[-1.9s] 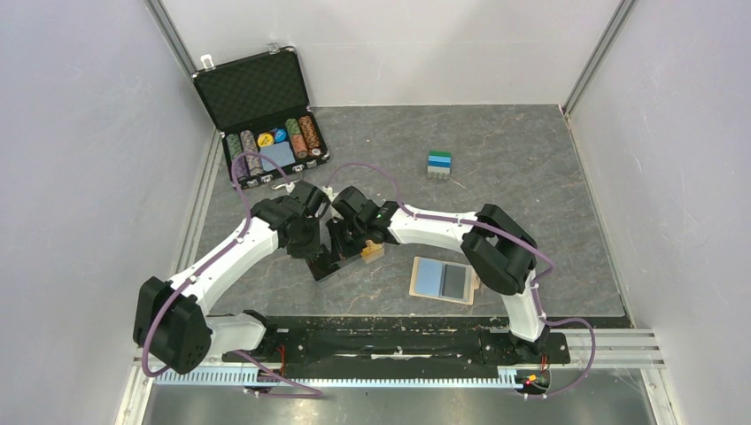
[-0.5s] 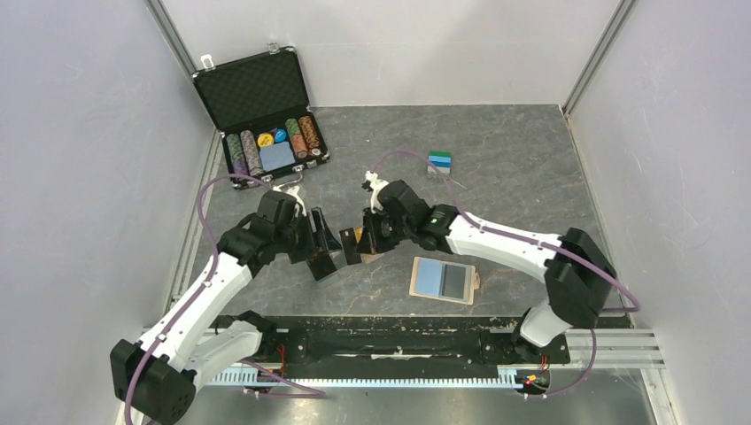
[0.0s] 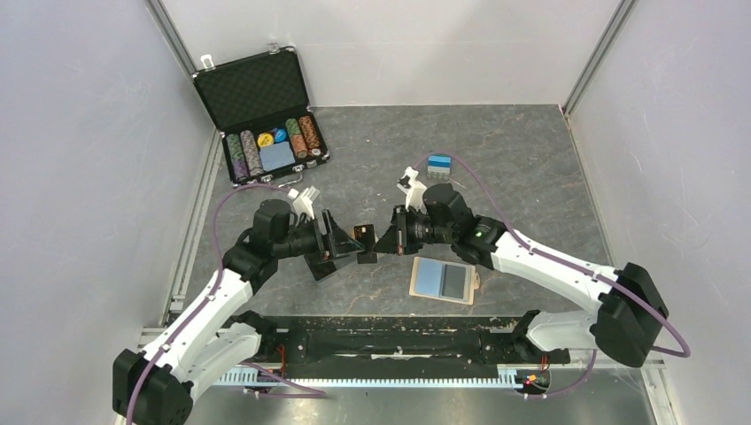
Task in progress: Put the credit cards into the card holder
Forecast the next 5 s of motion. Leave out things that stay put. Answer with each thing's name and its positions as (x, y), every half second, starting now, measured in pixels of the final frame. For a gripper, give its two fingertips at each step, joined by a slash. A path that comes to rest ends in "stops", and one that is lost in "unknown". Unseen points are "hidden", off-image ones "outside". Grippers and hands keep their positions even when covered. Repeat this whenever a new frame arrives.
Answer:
black credit card: (365, 243) (366, 243) (369, 243) (369, 243) (384, 243) (411, 249) (444, 266) (450, 277) (447, 277) stops
robot's left gripper: (350, 252)/(363, 247) (359, 248)/(363, 247) (362, 248)/(362, 248) (361, 248)/(361, 248) (361, 250)/(362, 250) (366, 267)/(369, 267) (407, 279)/(408, 279) (413, 288)/(413, 288) stops
robot's right gripper: (374, 248)/(374, 248) (374, 248)/(374, 248) (374, 251)/(376, 251) (374, 249)/(374, 249) (375, 250)/(375, 250) (417, 253)/(417, 253) (448, 268)/(448, 268) (452, 283)/(452, 283) (448, 280)/(448, 280) (449, 286)/(449, 286) (448, 286)/(448, 286)

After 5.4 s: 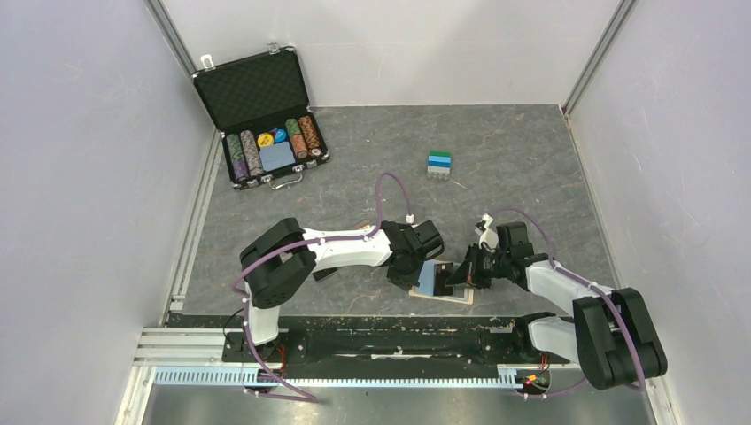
black credit card: (444, 279) (442, 278) (436, 278) (436, 278) (435, 277) (431, 277) (431, 281) (438, 289) (442, 289) (443, 289) (431, 288)
robot's left gripper: (408, 289)/(408, 289) (408, 289)/(408, 289) (408, 289)/(408, 289) (405, 290)/(405, 290) (404, 284)/(414, 284) (416, 283)/(424, 282) (409, 283)/(420, 282) (390, 287)/(410, 286) (409, 293)/(428, 291) (409, 307)/(427, 302) (409, 303)/(426, 297)
robot's right gripper: (447, 282)/(447, 282) (445, 278)/(445, 278) (437, 282)/(437, 282) (434, 278)/(442, 280) (439, 280)/(445, 281) (429, 281)/(436, 282) (427, 282)/(437, 284) (433, 285)/(455, 286) (453, 269)/(482, 269) (467, 281)/(494, 279) (460, 282)/(484, 281)

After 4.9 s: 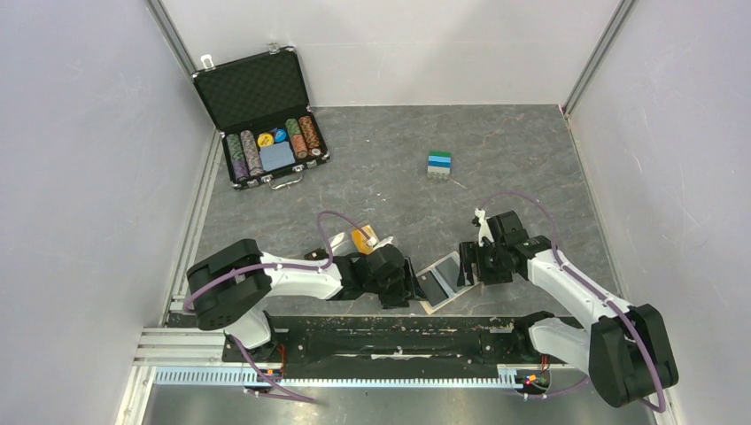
black credit card: (432, 288) (420, 287) (411, 286) (410, 286) (411, 284) (418, 278) hidden hidden hidden hidden hidden
tan card holder: (445, 283) (435, 285) (427, 286) (426, 286) (426, 286) (431, 283) (437, 284) stops
robot's left gripper: (409, 303)/(426, 297) (403, 296)/(420, 289) (395, 293)/(412, 288) (400, 290)/(417, 285) (392, 291)/(410, 286) (406, 285)/(420, 281) (428, 290)/(442, 288) (444, 293)/(462, 292) (443, 298)/(461, 297) (442, 294)/(453, 293) (442, 299)/(447, 298)
robot's right gripper: (459, 283)/(482, 281) (460, 273)/(471, 272) (456, 294)/(457, 294) (456, 295)/(457, 295) (457, 296)/(457, 296) (457, 296)/(457, 296) (457, 296)/(457, 296) (458, 297)/(458, 297) (455, 302)/(455, 302) (461, 269)/(467, 269) (454, 270)/(455, 270)

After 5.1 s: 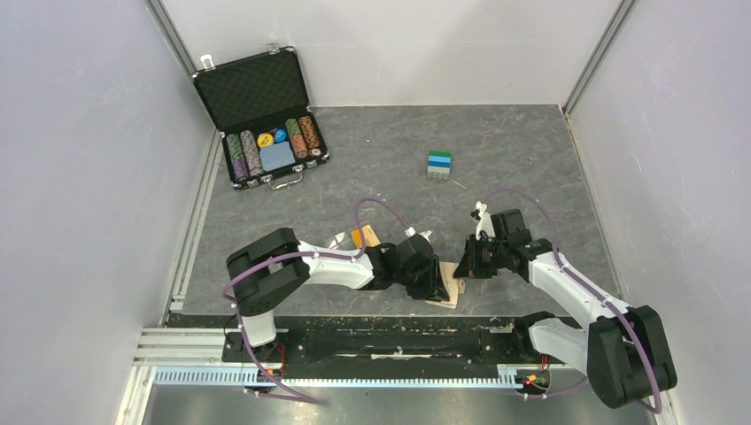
robot's left gripper: (442, 299)/(449, 298) (452, 293)/(461, 293) (449, 296)/(457, 295) (454, 288)/(462, 288) (459, 284)/(460, 284) (448, 285)/(451, 285) (446, 283)/(456, 284) (453, 280)/(455, 280) (448, 280)/(448, 280) stops

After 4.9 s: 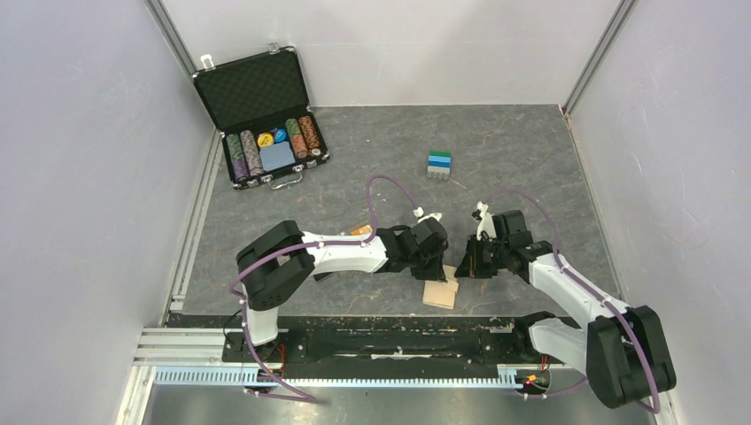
robot's right gripper: (455, 274)/(455, 274) (452, 265)/(452, 265) (444, 276)/(444, 276) (446, 279)/(446, 279) (449, 280)/(449, 280) (451, 282)/(451, 282) (452, 279)/(452, 279) (450, 281)/(450, 281) (450, 292)/(450, 292) stops

